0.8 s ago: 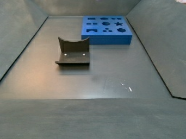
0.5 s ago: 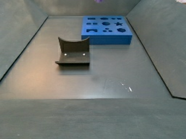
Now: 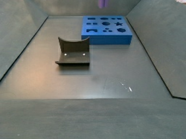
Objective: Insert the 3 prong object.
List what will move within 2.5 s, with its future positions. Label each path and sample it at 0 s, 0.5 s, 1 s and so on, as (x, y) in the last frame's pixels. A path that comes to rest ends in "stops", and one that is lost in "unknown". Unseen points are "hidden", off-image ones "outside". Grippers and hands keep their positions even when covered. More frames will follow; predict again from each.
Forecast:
purple three-prong peg: (103, 3) (105, 7) (107, 11) (108, 13) (108, 14) (108, 15)

